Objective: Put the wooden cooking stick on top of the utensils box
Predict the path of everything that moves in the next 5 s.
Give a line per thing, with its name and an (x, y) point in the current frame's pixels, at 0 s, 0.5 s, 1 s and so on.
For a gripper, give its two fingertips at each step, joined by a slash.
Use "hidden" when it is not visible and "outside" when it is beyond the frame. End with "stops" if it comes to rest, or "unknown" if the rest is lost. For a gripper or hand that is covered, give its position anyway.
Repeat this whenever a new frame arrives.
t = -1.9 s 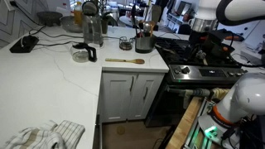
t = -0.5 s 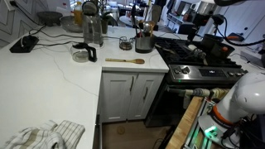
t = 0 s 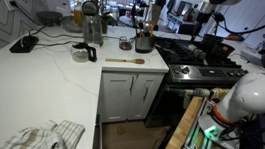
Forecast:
gripper: (193, 37)/(192, 41) (191, 35)/(191, 39) (188, 34)/(188, 38) (174, 36)/(174, 39) (166, 39)/(167, 42) (164, 38)/(165, 41) (161, 41)/(162, 44) (157, 43)/(159, 46) (156, 44)/(158, 48) (156, 46)/(157, 47) (156, 43)/(157, 45)

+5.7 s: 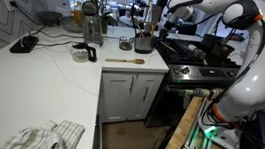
wooden cooking spoon: (168, 46) (168, 45) (168, 44) (167, 42) (166, 39) (164, 37) (163, 36) (159, 34) (154, 33) (153, 30) (153, 33)
gripper: (158, 41)/(159, 42) (159, 39)/(160, 41) (159, 37)/(161, 38) (160, 37)/(161, 38) (158, 33)/(160, 35) (154, 33)/(155, 36) (154, 33)/(156, 35) (149, 31)/(151, 34) (141, 28)/(142, 31) (140, 25)/(140, 28) (139, 30)/(139, 33)

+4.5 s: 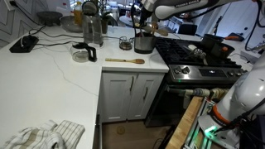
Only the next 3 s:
wooden cooking spoon: (153, 30) (153, 33) (153, 35) (151, 37) stops
gripper: (140, 25)/(140, 28) (139, 29)/(139, 32) (138, 32)/(138, 36) (137, 28)/(138, 36) (138, 32)/(141, 40) (149, 31)/(152, 39) (170, 36)/(174, 42)

